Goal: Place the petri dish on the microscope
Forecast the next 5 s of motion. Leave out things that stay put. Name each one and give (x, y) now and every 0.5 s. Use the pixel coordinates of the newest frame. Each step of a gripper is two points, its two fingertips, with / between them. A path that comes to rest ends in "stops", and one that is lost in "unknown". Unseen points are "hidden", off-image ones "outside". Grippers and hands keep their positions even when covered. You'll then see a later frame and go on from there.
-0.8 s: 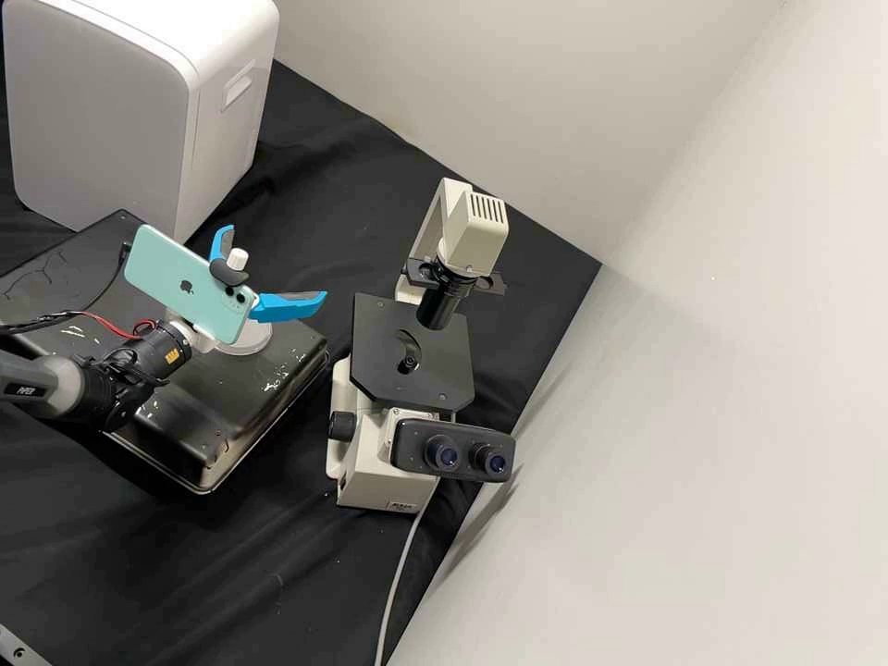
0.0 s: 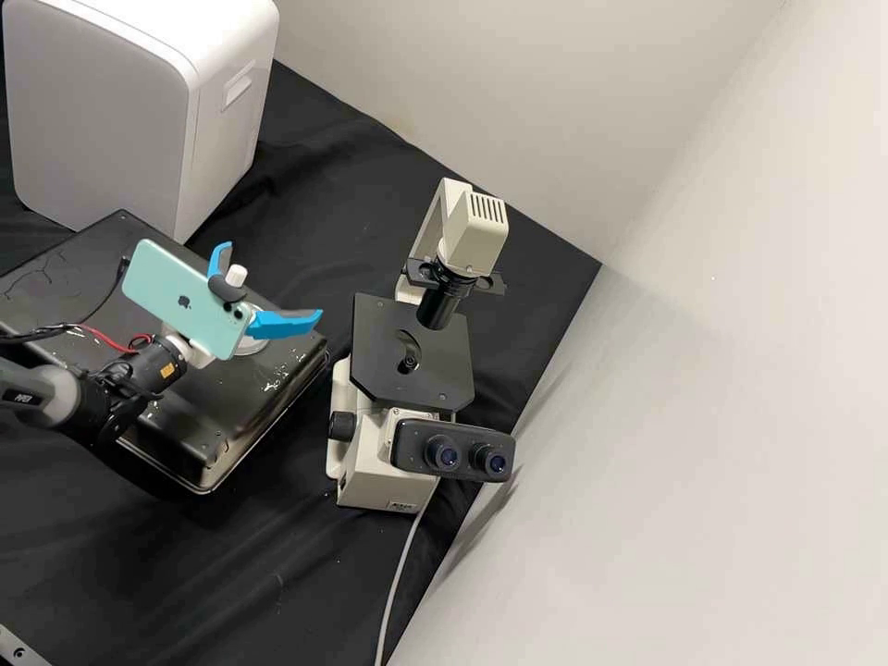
clear petri dish: (240, 327) (240, 327) (240, 327) (241, 327) (243, 326) (243, 325) (243, 324) (243, 323) (243, 324) (253, 332) (273, 331)
blue two-finger gripper: (230, 243)/(322, 311) (218, 267)/(308, 334) (206, 291)/(294, 358) (213, 291)/(303, 357) (218, 280)/(302, 344) (219, 279)/(301, 340) (220, 278)/(299, 335) (223, 278)/(298, 332) (225, 278)/(298, 332) (237, 285)/(308, 342) (257, 280)/(329, 346)

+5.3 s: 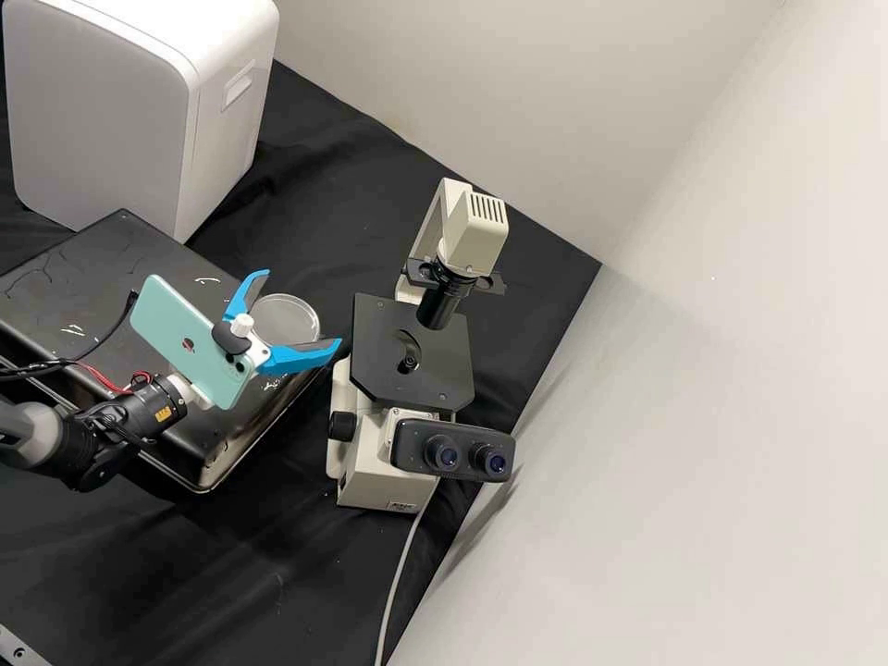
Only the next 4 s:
clear petri dish: (283, 323) (302, 324) (345, 340) (367, 345) (385, 342) (402, 340) (407, 338) stops
blue two-finger gripper: (268, 271)/(341, 340) (289, 271)/(360, 341) (339, 289)/(401, 363) (362, 296)/(420, 368) (380, 295)/(436, 362) (395, 294)/(452, 359) (399, 292)/(455, 356) (403, 291)/(461, 356) (401, 291)/(463, 361)

